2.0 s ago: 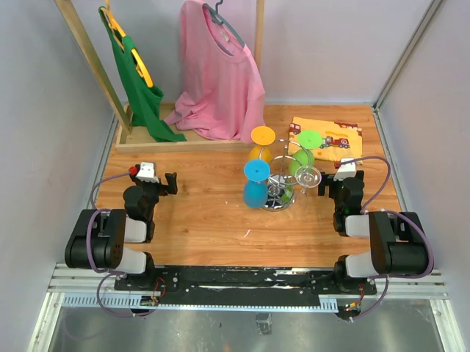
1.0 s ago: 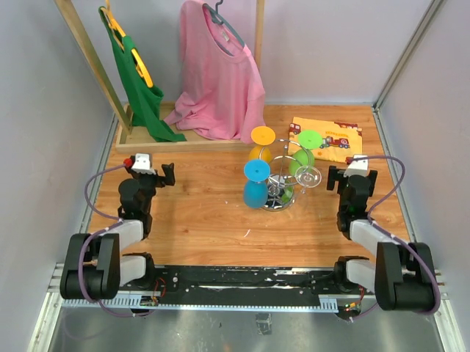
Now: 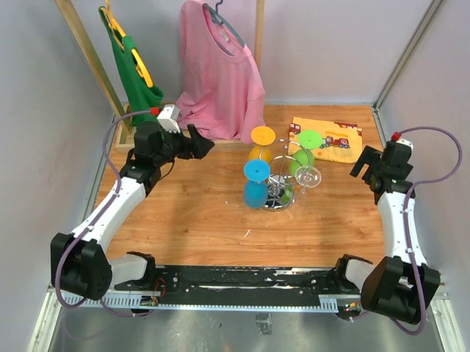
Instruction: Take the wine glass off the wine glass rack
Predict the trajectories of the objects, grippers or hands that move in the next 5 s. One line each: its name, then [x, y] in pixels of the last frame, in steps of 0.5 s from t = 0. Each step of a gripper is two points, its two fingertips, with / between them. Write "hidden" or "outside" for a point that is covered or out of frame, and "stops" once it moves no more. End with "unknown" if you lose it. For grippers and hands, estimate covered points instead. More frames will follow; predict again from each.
yellow wine glass: [261, 147] [261, 147] [261, 147] [261, 147] [261, 147] [262, 146] [263, 142] [263, 140] [255, 138] [246, 137] [234, 142]
robot's left gripper: [195, 141]/[213, 142] [227, 138]/[239, 135] [241, 140]/[249, 132] [247, 137]/[252, 130] [252, 138]/[256, 131] [254, 137]/[256, 135] [256, 132]/[256, 131] [257, 127]/[257, 127] [247, 125]/[247, 125] [238, 124]/[238, 124] [229, 130]/[229, 129]

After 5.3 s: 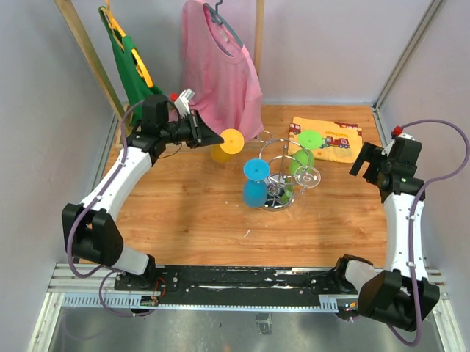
yellow wine glass: [227, 145] [216, 142] [207, 134] [197, 123] [190, 121] [200, 119] [212, 127] [222, 139] [227, 145] [227, 146] [229, 136]
robot's left gripper: [223, 140]/[223, 139] [210, 146]/[210, 146] [210, 150]/[210, 150] [205, 147]/[205, 147] [196, 155]/[196, 156] [200, 150]/[200, 150] [209, 163]/[209, 163] [209, 174]/[208, 175] [208, 176]/[208, 177] [207, 177]/[207, 177] [202, 151]/[203, 174]
robot's right gripper: [354, 168]/[381, 179] [353, 157]/[380, 167] [352, 125]/[377, 133] [350, 115]/[375, 123] [336, 108]/[360, 114] [314, 92]/[338, 95] [275, 106]/[296, 104] [245, 118]/[264, 112] [224, 131]/[239, 123] [223, 142]/[224, 141] [224, 135]/[225, 135]

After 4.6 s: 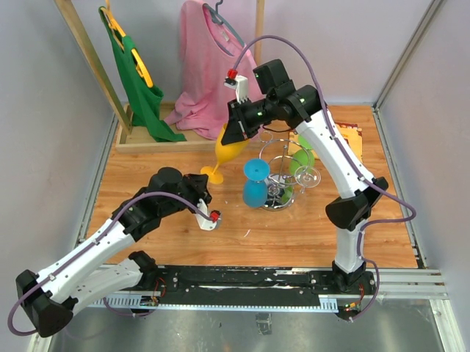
yellow wine glass: [228, 146] [230, 132] [238, 118] [228, 132] [224, 144] [221, 157] [219, 162] stops
robot's left gripper: [207, 175]/[206, 177] [196, 145]/[202, 170] [155, 133]/[177, 148] [164, 134]/[186, 143] [161, 136]/[184, 141] [154, 142]/[178, 142] [155, 144]/[178, 144] [156, 142]/[179, 143] [183, 135]/[200, 139] [230, 154]/[237, 156] [236, 164]/[242, 162]
robot's right gripper: [223, 143]/[223, 142] [225, 129]/[225, 129] [231, 114]/[232, 114] [212, 142]/[213, 142] [210, 153]/[210, 152] [209, 161]/[209, 161] [204, 166]/[214, 159] [199, 154]/[217, 140] [274, 87]/[307, 79] [317, 107]/[352, 105] [324, 114]/[359, 114]

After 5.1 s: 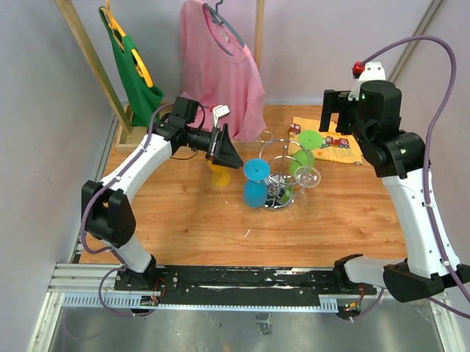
blue wine glass: [256, 183] [256, 183] [256, 183] [257, 179] [258, 178] [258, 179] [257, 181] [254, 183] [251, 185] [244, 183] [238, 179]
robot's left gripper: [238, 167]/[243, 164] [242, 170]/[246, 166] [244, 171]/[248, 168] [246, 171]/[247, 170] [247, 171]/[247, 171] [246, 173]/[246, 173] [244, 172]/[244, 172] [241, 174]/[241, 174] [239, 176]/[239, 175] [230, 172]/[230, 172] [223, 171]/[223, 171]
robot's right gripper: [324, 114]/[359, 114] [325, 118]/[360, 118] [326, 123]/[360, 122] [326, 124]/[361, 124] [326, 126]/[360, 125] [327, 127]/[362, 126] [327, 129]/[362, 128] [327, 128]/[362, 128] [326, 129]/[361, 129] [315, 122]/[349, 121] [291, 116]/[318, 115]

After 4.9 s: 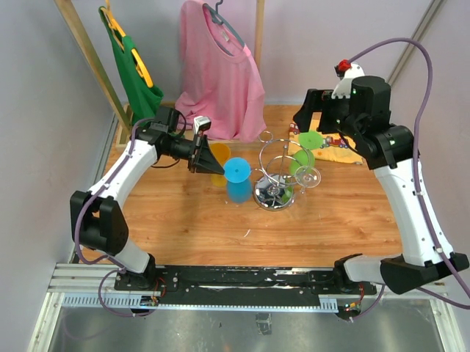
blue wine glass: [238, 180] [237, 173] [235, 166] [234, 161] [234, 161] [235, 161] [238, 157] [235, 151] [236, 131] [255, 116] [264, 108]
robot's left gripper: [224, 171]/[224, 171] [220, 158]/[220, 157] [219, 155]/[219, 155] [219, 155]/[219, 155] [219, 155]/[219, 155] [218, 155]/[219, 155] [218, 156]/[218, 155] [213, 151]/[214, 143] [197, 133]/[199, 124] [183, 117]/[194, 114] [189, 131]/[202, 132]
robot's right gripper: [295, 117]/[324, 116] [271, 105]/[291, 106] [240, 126]/[253, 127] [238, 143]/[245, 143] [237, 149]/[248, 150] [234, 153]/[241, 154] [231, 152]/[231, 152] [232, 145]/[233, 145] [231, 132]/[232, 132] [245, 120]/[246, 119] [247, 133]/[248, 132]

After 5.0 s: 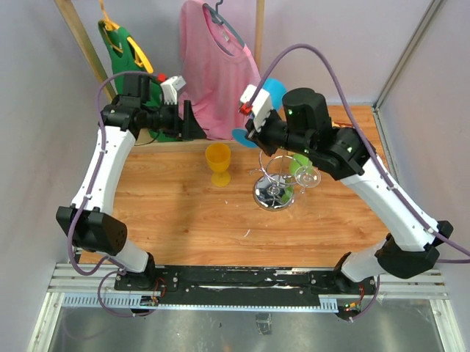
blue wine glass: [264, 108] [245, 127] [237, 130] [233, 143] [229, 145] [225, 146] [223, 148] [221, 150] [218, 152] [216, 152] [214, 153]
robot's left gripper: [193, 133]/[206, 135] [200, 137]/[213, 141] [200, 139]/[213, 141] [204, 140]/[216, 139] [198, 135]/[208, 129] [200, 135]/[208, 127] [192, 127]/[198, 117] [202, 134]/[208, 126] [196, 142]/[205, 135] [198, 143]/[203, 139] [197, 141]/[197, 141]
robot's right gripper: [246, 136]/[246, 135] [235, 166]/[235, 165] [231, 167]/[231, 166] [230, 176]/[230, 175] [228, 177]/[228, 177] [225, 177]/[225, 176] [224, 178]/[224, 178] [222, 180]/[222, 179] [222, 180]/[222, 179] [222, 179]/[221, 179] [226, 178]/[224, 172]

